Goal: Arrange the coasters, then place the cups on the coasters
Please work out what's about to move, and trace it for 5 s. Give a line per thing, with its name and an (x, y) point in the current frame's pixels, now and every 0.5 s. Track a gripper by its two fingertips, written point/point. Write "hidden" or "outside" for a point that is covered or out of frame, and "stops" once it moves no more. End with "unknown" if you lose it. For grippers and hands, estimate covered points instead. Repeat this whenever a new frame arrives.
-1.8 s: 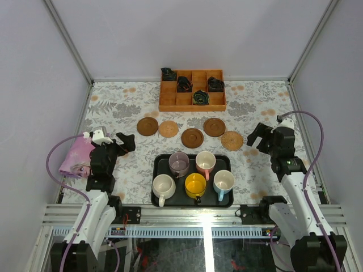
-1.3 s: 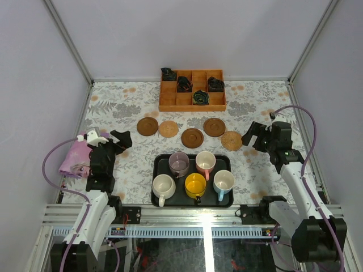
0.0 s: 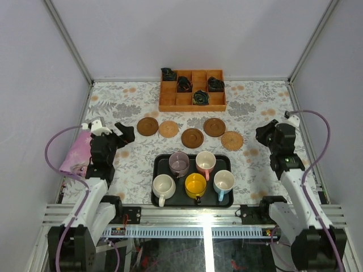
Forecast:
dark brown wooden coaster: (214, 127) (214, 127) (214, 127) (215, 125) (239, 122) (245, 125) (246, 128) hidden hidden (246, 128) (246, 128)
light woven coaster: (232, 141) (232, 141) (232, 141) (232, 141) (232, 141) (233, 142) (232, 142) (229, 139) (226, 134) (222, 128) hidden
robot's left gripper: (116, 133)/(133, 126) (134, 131)/(140, 130) (139, 134)/(139, 134) (141, 137)/(142, 137) (142, 137)/(143, 137) (146, 132)/(147, 132) (148, 131)/(152, 130) (142, 133)/(150, 131) (142, 130)/(153, 128) (143, 123)/(147, 122) (139, 121)/(139, 121)
robot's right gripper: (257, 128)/(258, 129) (230, 125)/(230, 125) (216, 121)/(216, 121) (216, 122)/(216, 122) (243, 122)/(243, 122) (248, 129)/(248, 129) (240, 131)/(241, 132) (228, 139)/(229, 139) (221, 128)/(221, 128) (218, 126)/(219, 126) (209, 132)/(209, 132)

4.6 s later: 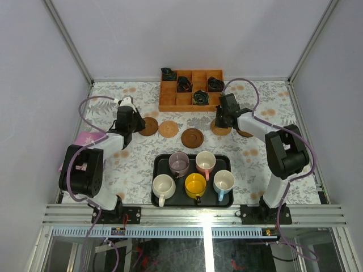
dark brown wooden coaster: (148, 126) (148, 126) (148, 126) (147, 126) (145, 127) (142, 127) (141, 127) (140, 126) (142, 126) (145, 126) (146, 126)
dark brown wooden coaster: (192, 138) (192, 138) (187, 136) (186, 133) (186, 133) (188, 132) (190, 131) stops
robot's left gripper: (142, 121)/(143, 121) (139, 123)/(139, 123) (142, 127)/(143, 127) (144, 124)/(145, 124) (143, 125)/(144, 125) (135, 125)/(135, 125) (138, 124)/(138, 124) (139, 124)/(140, 124) (141, 124)/(142, 124) (146, 125)/(146, 124) (147, 124)/(148, 124)
robot's right gripper: (216, 125)/(217, 125) (206, 135)/(206, 135) (197, 140)/(197, 140) (191, 138)/(191, 138) (186, 132)/(186, 132) (188, 132)/(188, 132) (193, 126)/(193, 126) (194, 125)/(194, 125) (186, 126)/(186, 126) (172, 125)/(172, 125) (171, 129)/(171, 129)

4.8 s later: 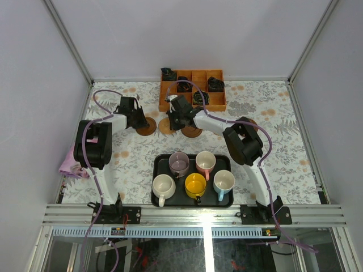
robot's left gripper: (147, 124)/(148, 124) (147, 124)/(148, 124) (146, 125)/(148, 125) (143, 113)/(146, 112) (140, 108)/(144, 108) (139, 109)/(144, 108) (139, 109)/(144, 108) (139, 108)/(144, 108) (141, 108)/(145, 108) stops
robot's right gripper: (171, 129)/(171, 129) (171, 129)/(171, 129) (171, 130)/(171, 130) (185, 125)/(185, 125) (198, 119)/(198, 118) (194, 127)/(194, 127) (188, 127)/(189, 127) (187, 126)/(187, 126) (192, 123)/(192, 123) (215, 124)/(217, 124) (220, 125)/(222, 125)

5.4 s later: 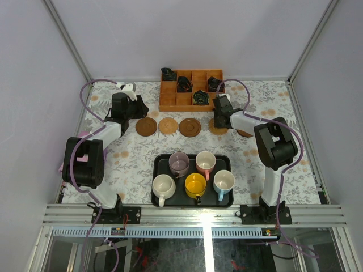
dark brown wooden coaster: (246, 128) (246, 128) (246, 128) (246, 128) hidden hidden hidden (246, 128) (243, 127) (240, 127) (237, 126)
robot's right gripper: (218, 126)/(219, 126) (216, 126)/(217, 126) (213, 128)/(214, 128) (212, 127)/(214, 127) (215, 126)/(216, 126) (233, 124)/(237, 123) (247, 129)/(247, 129) (248, 128)/(248, 128) (244, 127)/(244, 127) (237, 126)/(237, 126) (234, 126)/(234, 126)

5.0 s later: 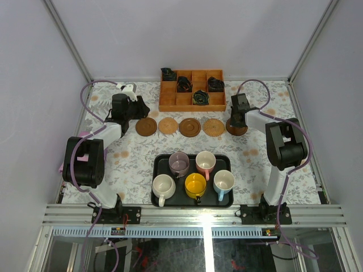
robot's left gripper: (142, 108)/(148, 108) (142, 108)/(148, 108) (142, 108)/(148, 108) (142, 108)/(148, 107) (147, 111)/(154, 111) (156, 121)/(163, 122) (158, 126)/(165, 127) stops
robot's right gripper: (234, 126)/(234, 126) (235, 126)/(235, 126) (235, 126)/(236, 126) (235, 119)/(242, 120) (235, 141)/(252, 144) (231, 151)/(246, 151) (217, 165)/(232, 161) (215, 170)/(235, 166) (214, 180)/(234, 176) (213, 188)/(233, 185) (219, 183)/(239, 180)

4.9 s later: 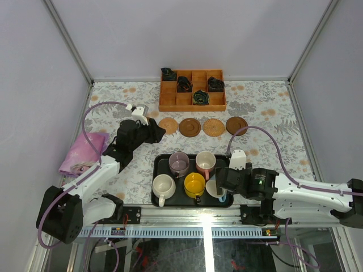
pink mug: (205, 163) (205, 162) (205, 162) (205, 162) (205, 162) (204, 161) (205, 161) (209, 149) (238, 120) (243, 117) (244, 117)
robot's right gripper: (218, 186)/(239, 182) (222, 179)/(240, 177) (205, 175)/(223, 171) (200, 169)/(214, 167) (200, 166)/(212, 165) (200, 171)/(210, 170) (205, 172)/(206, 172) (211, 163)/(213, 163) (237, 133)/(240, 133) (250, 128)/(252, 128) (243, 127)/(246, 127)

